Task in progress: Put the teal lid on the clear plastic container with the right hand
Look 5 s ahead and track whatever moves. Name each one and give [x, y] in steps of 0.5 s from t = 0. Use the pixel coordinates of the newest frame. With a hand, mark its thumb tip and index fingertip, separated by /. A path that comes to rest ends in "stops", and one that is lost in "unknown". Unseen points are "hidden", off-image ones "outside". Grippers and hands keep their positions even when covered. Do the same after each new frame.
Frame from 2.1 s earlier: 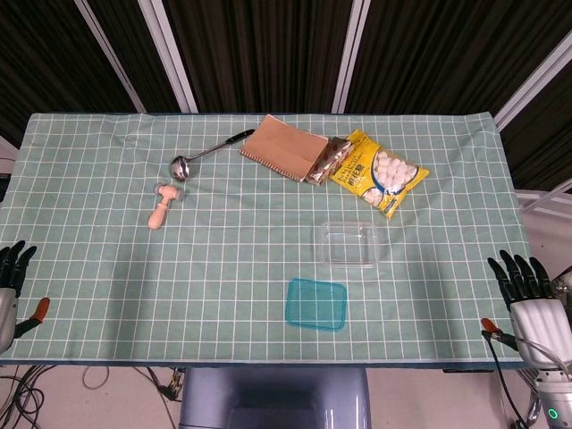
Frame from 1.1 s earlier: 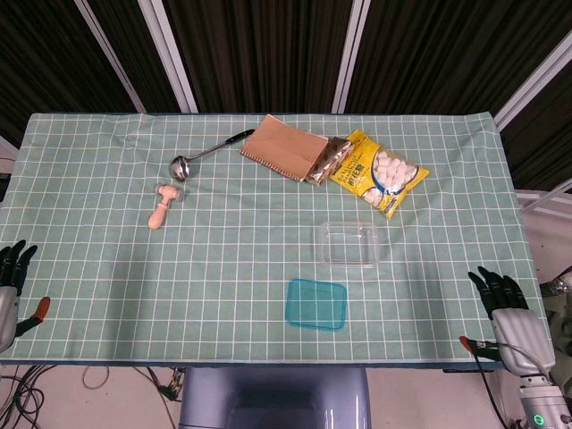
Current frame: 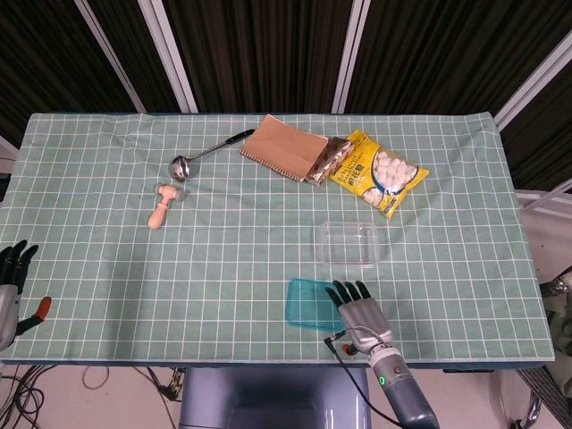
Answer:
right robot hand: [344, 347]/[326, 289] [328, 336]/[313, 279] [321, 332]/[309, 273] [320, 328]/[309, 270] [318, 335]/[308, 276] stops

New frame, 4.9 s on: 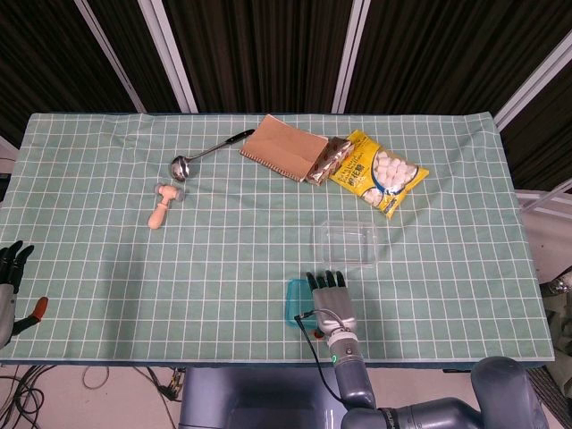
teal plastic lid: [316, 304] [316, 303] [315, 303] [314, 305] [315, 304] [327, 302] [334, 287] [338, 269] [339, 252] [342, 242] [342, 233]
right robot hand: [316, 333]/[307, 273] [316, 333]/[307, 273] [315, 333]/[307, 275] [313, 333]/[307, 276] [315, 334]/[308, 275] [327, 332]/[320, 272] [336, 319]/[328, 257] [338, 299]/[332, 237] [340, 280]/[332, 220] [345, 268]/[332, 211] [347, 258]/[332, 203]

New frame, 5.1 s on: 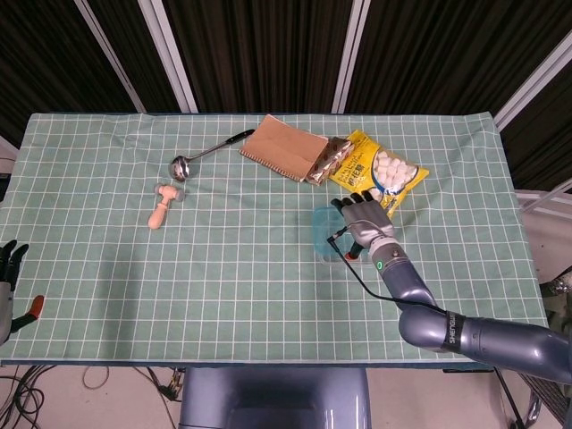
teal plastic lid: [342, 231] [348, 231] [348, 236] [346, 239] [343, 242] [345, 240] [348, 240] stops
right robot hand: [347, 256]/[333, 201] [349, 258]/[340, 203] [348, 263]/[341, 208] [347, 265]/[339, 211] [345, 268]/[334, 214] [348, 265]/[337, 212] [349, 265]/[339, 212] stops

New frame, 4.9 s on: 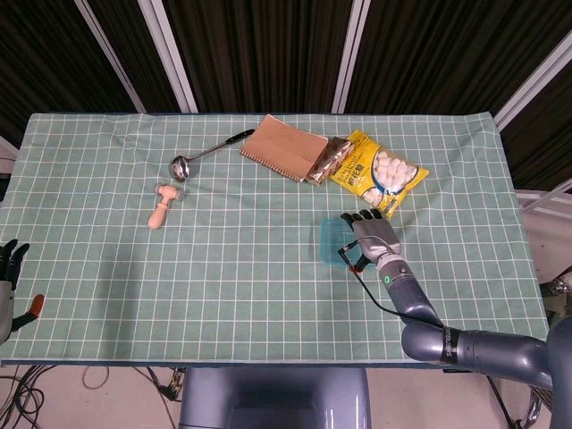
right robot hand: [351, 268]/[341, 215] [351, 268]/[341, 215] [350, 268]/[340, 215] [348, 268]/[339, 215] [348, 268]/[339, 215] [350, 268]/[341, 215] [352, 266]/[342, 213] [350, 254]/[342, 213] [345, 235]/[340, 214] [345, 218]/[344, 212] [351, 213]/[352, 210]

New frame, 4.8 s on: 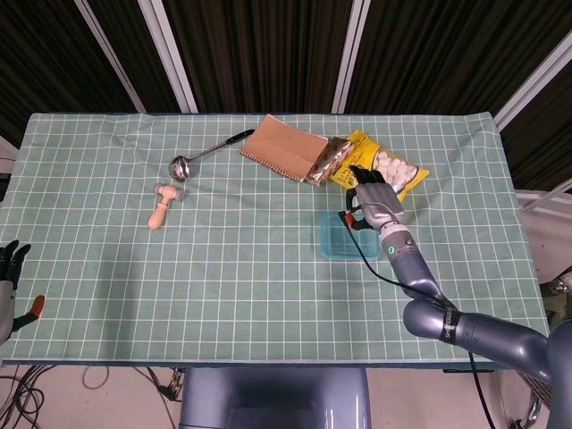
right robot hand: [349, 215]/[349, 212] [356, 210]/[357, 207] [368, 218]/[367, 214] [370, 219]/[370, 215] [370, 219]/[370, 216] [368, 221]/[369, 217] [371, 223]/[372, 218] [366, 228]/[365, 223] [371, 250]/[369, 244] [370, 258]/[367, 253] [366, 260]/[364, 255]

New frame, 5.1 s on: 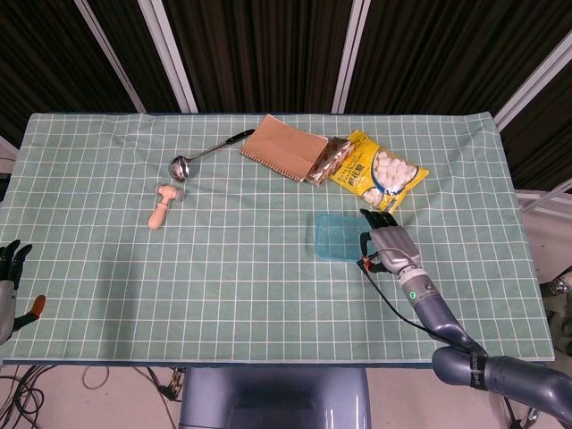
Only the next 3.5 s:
left robot hand: [43, 296]/[30, 245] [43, 296]/[30, 245] [43, 296]/[30, 245] [43, 296]/[30, 245] [43, 297]/[30, 246] [43, 296]/[30, 245] [43, 293]/[32, 242] [50, 299]/[43, 248]
right robot hand: [366, 260]/[364, 256] [363, 261]/[361, 256] [357, 265]/[355, 258] [353, 260]/[351, 254] [351, 252]/[347, 238] [349, 239]/[340, 198] [400, 250]/[394, 198] [462, 311]/[458, 261]

